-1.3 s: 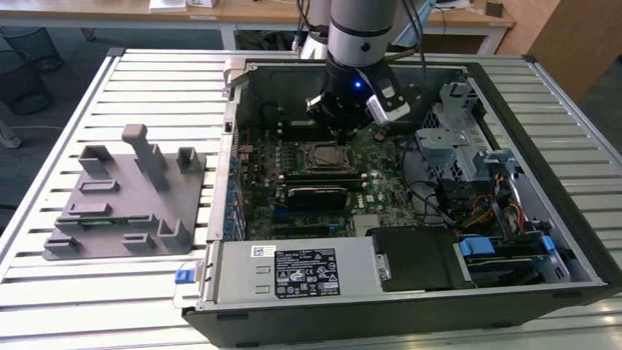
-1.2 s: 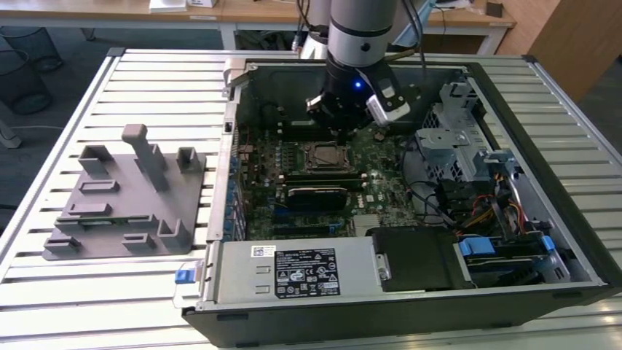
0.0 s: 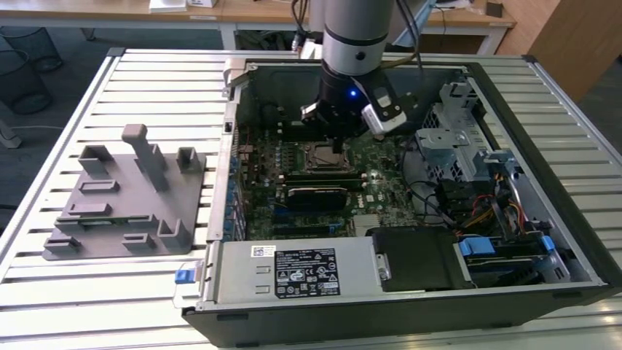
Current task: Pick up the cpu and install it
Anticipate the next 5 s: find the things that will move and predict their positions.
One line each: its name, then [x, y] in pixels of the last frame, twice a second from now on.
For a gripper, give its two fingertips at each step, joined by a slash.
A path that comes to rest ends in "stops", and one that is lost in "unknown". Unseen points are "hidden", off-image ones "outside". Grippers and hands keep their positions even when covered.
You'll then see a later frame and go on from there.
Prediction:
gripper: [335, 156]/[335, 156] [332, 158]/[332, 158] [329, 160]/[329, 160] [327, 164]/[326, 164] [322, 166]/[322, 166] [319, 168]/[318, 168] [317, 170]/[317, 170] [317, 172]/[317, 172] stops

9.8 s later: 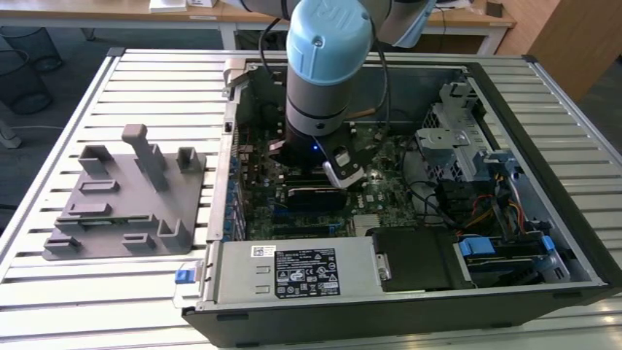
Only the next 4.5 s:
gripper: [305, 177]/[305, 177] [304, 176]/[304, 176] [304, 176]/[304, 176] [304, 176]/[304, 176] [304, 175]/[304, 175] [304, 173]/[304, 173] [304, 172]/[304, 172] [304, 171]/[304, 171] [305, 165]/[304, 165] [305, 161]/[304, 161]

